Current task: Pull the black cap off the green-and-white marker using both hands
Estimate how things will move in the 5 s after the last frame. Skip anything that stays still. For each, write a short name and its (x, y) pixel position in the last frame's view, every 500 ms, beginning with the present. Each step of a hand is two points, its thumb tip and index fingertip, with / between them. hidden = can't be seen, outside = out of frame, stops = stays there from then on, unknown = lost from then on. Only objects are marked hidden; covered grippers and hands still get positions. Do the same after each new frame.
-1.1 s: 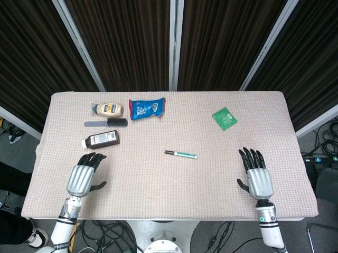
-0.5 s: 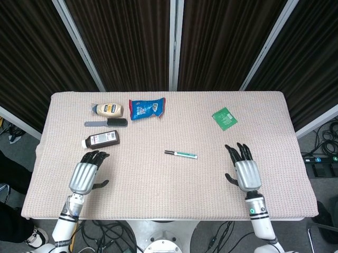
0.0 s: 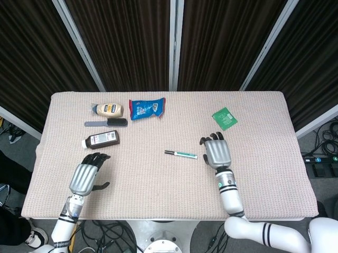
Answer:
green-and-white marker: (183, 154) (183, 154) (183, 154) (183, 154) (183, 155) (184, 155) (186, 150) (182, 146) (177, 142) (173, 143) (171, 143)
black marker cap: (170, 152) (170, 152) (170, 152) (170, 152) (170, 153) (171, 155) (172, 151) (167, 147) (162, 144) (157, 144) (156, 145)
left robot hand: (109, 183)/(110, 157) (108, 183)/(109, 158) (108, 184)/(110, 158) (108, 185)/(109, 159) (107, 185)/(108, 159) (108, 184)/(110, 159) (116, 178)/(119, 154) (136, 157)/(140, 140) (147, 150)/(149, 137) (151, 148)/(153, 138) (153, 148)/(155, 139)
right robot hand: (204, 155)/(201, 143) (191, 155)/(188, 145) (189, 156)/(186, 148) (188, 157)/(186, 150) (187, 157)/(185, 151) (188, 156)/(187, 151) (192, 152)/(189, 146) (189, 148)/(186, 142) (184, 145)/(181, 138) (180, 146)/(177, 139) (178, 146)/(175, 140)

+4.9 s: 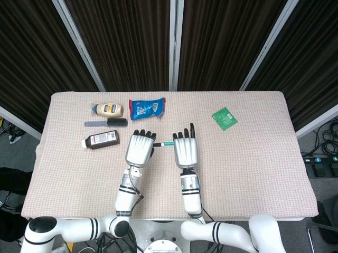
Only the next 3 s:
green-and-white marker: (171, 143) (171, 144) (171, 144) (176, 145) (190, 147) (198, 153) (200, 155)
black marker cap: (156, 145) (155, 145) (155, 146) (152, 147) (143, 151) (138, 156) (137, 159)
left robot hand: (153, 148)/(155, 139) (153, 148)/(155, 140) (153, 147)/(154, 142) (149, 148)/(150, 144) (141, 152)/(141, 147) (137, 161)/(137, 148) (131, 165)/(131, 145)
right robot hand: (178, 146)/(175, 140) (177, 147)/(174, 140) (177, 147)/(174, 140) (183, 148)/(180, 142) (197, 150)/(194, 144) (204, 155)/(202, 147) (213, 159)/(211, 144)

